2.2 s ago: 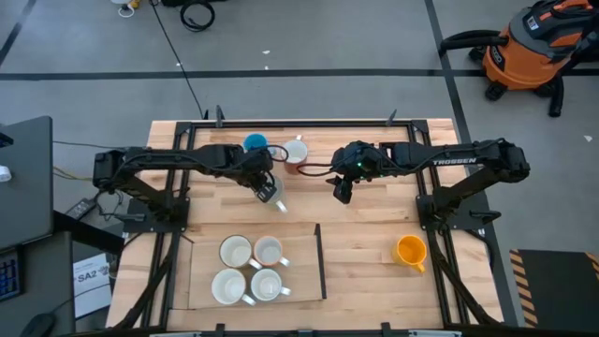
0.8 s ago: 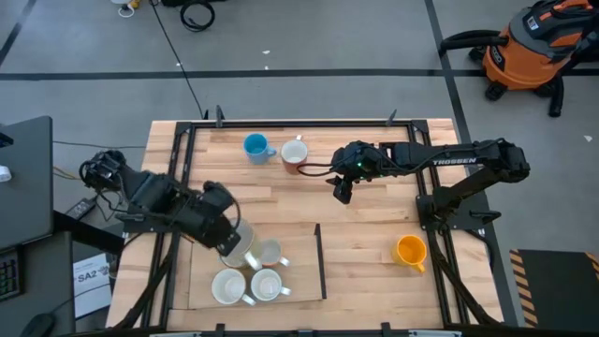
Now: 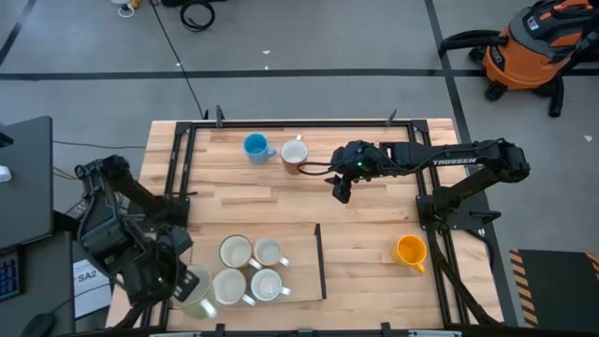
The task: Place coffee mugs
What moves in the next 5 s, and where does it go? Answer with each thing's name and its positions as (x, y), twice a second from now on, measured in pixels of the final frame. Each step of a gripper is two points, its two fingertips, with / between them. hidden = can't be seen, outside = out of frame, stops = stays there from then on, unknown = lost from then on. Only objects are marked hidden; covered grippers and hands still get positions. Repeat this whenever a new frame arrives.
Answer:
robot's left gripper: (183, 277)/(184, 278) (177, 282)/(178, 283) (178, 274)/(180, 276) (182, 276)/(183, 277) (184, 276)/(186, 277) (187, 280)/(189, 281) (187, 279)/(189, 281) (186, 279)/(189, 281) (185, 277)/(192, 282) (188, 276)/(195, 280) (190, 274)/(197, 277)

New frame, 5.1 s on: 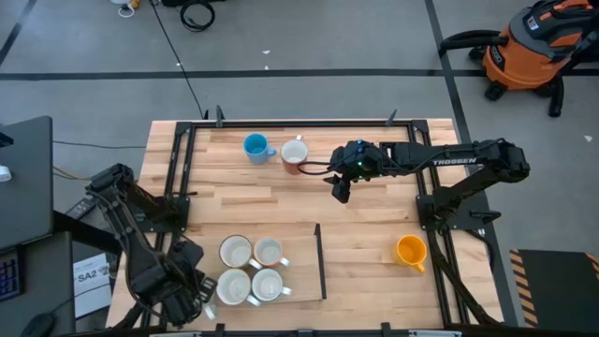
robot's left gripper: (189, 274)/(196, 278) (193, 277)/(200, 282) (227, 231)/(232, 237) (251, 187)/(256, 193) (271, 145)/(277, 148) (279, 144)/(285, 146) (280, 151)/(286, 152) (282, 154)/(288, 155) (276, 156)/(283, 157) (277, 155)/(283, 157) (277, 161)/(283, 162)
robot's right gripper: (324, 180)/(328, 170) (324, 180)/(327, 170) (318, 168)/(322, 158) (321, 139)/(327, 131) (329, 130)/(336, 123) stops

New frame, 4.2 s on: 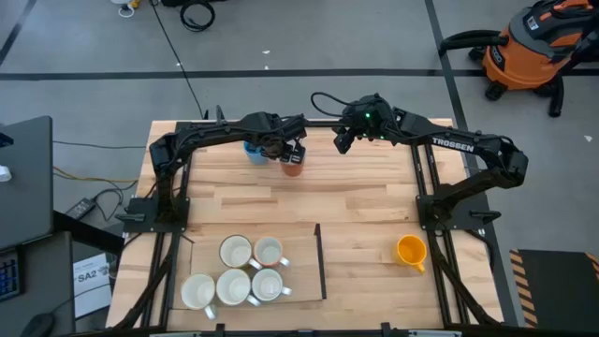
red and white mug: (292, 159) (291, 163) (290, 168) (287, 173) (282, 178) (277, 184) (276, 187) (279, 186) (280, 185) (267, 190) (244, 191)
robot's left gripper: (277, 155)/(284, 157) (277, 156)/(283, 157) (277, 161)/(282, 162) (277, 165)/(278, 166) (269, 174)/(270, 176) (268, 173)/(271, 176) (267, 173)/(272, 176) (268, 174)/(272, 176) (271, 174)/(272, 175) (262, 177)/(262, 178) (239, 178)/(240, 178)

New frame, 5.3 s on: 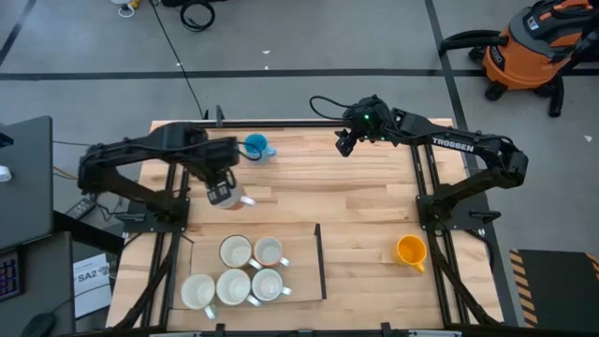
red and white mug: (227, 193) (203, 205) (196, 221) (195, 228) (195, 236) (196, 243) (197, 248) (199, 252) stops
robot's left gripper: (223, 179)/(223, 179) (198, 191)/(198, 191) (191, 205)/(191, 206) (192, 214)/(192, 215) (193, 220)/(193, 221) (200, 228)/(199, 229) (203, 232)/(203, 234) (202, 236)/(202, 238) (200, 239)/(200, 241) (202, 237)/(202, 239) (202, 234)/(203, 241)

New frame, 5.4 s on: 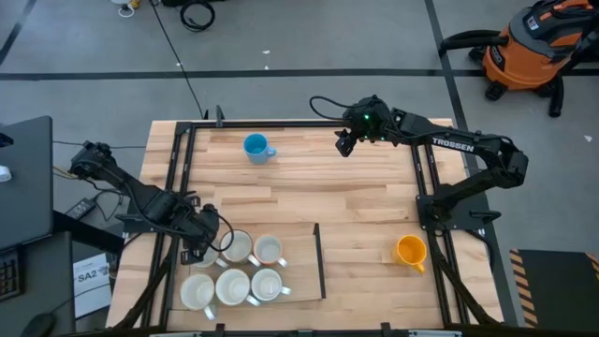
robot's left gripper: (202, 234)/(203, 241) (204, 235)/(204, 242) (204, 233)/(205, 239) (202, 235)/(203, 241) (204, 246)/(205, 253) (202, 241)/(203, 248) (203, 242)/(205, 248) (209, 254)/(210, 261) (204, 249)/(205, 256) (223, 208)/(226, 213) (240, 149)/(245, 151)

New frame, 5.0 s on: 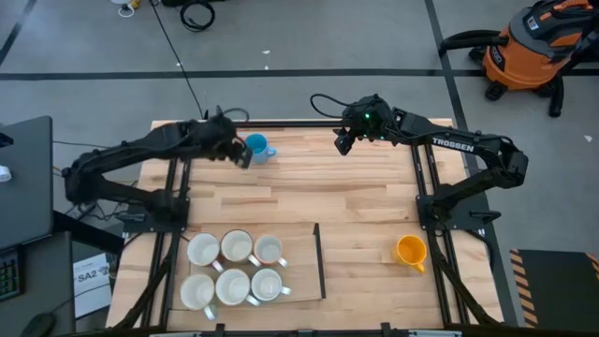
blue mug: (257, 149) (257, 149) (257, 149) (257, 149) (259, 151) (266, 158) (280, 182) (286, 211) (290, 239) (293, 257) (296, 264)
robot's left gripper: (240, 149)/(245, 151) (240, 138)/(245, 139) (241, 144)/(247, 145) (242, 147)/(248, 149) (247, 146)/(248, 147) (254, 150)/(254, 150) (268, 175)/(268, 175) (281, 203)/(281, 204) (283, 229)/(283, 229) (279, 252)/(279, 252) (283, 256)/(283, 256)
robot's right gripper: (333, 131)/(340, 123) (333, 131)/(340, 123) (333, 131)/(340, 123) (333, 131)/(340, 123) (337, 135)/(343, 127) (345, 135)/(351, 127) (350, 129)/(357, 120) stops

